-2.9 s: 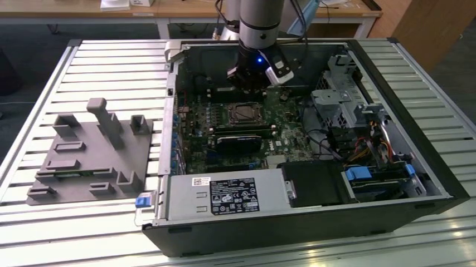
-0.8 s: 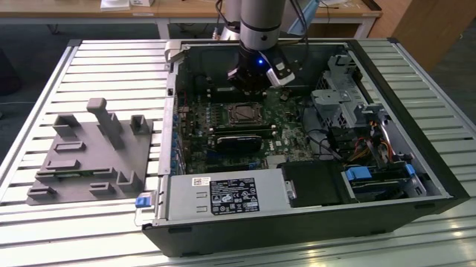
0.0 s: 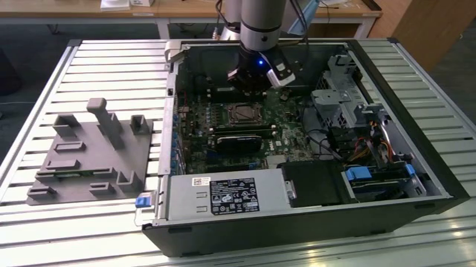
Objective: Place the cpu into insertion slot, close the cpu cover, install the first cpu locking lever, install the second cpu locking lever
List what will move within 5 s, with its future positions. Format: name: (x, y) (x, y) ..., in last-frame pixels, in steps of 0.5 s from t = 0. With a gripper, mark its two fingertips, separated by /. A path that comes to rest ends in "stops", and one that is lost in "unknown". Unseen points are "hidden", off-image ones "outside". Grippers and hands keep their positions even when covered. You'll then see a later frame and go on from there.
gripper: (251, 103)/(250, 103) (251, 105)/(251, 105) (251, 105)/(251, 105) (251, 102)/(251, 102) (251, 100)/(251, 100) (251, 101)/(251, 101) (252, 104)/(252, 104) (252, 107)/(252, 107) (252, 109)/(251, 109) (252, 113)/(252, 113) (253, 115)/(253, 115)

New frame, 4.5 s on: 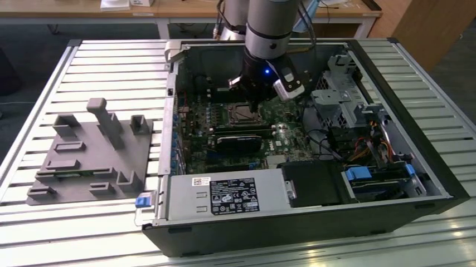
gripper: (252, 113)/(252, 113) (253, 115)/(253, 115) (253, 116)/(253, 116) (254, 119)/(253, 119) (254, 121)/(253, 121) (246, 121)/(246, 121) (241, 121)/(241, 121) (239, 123)/(239, 123) (236, 123)/(236, 123) stops

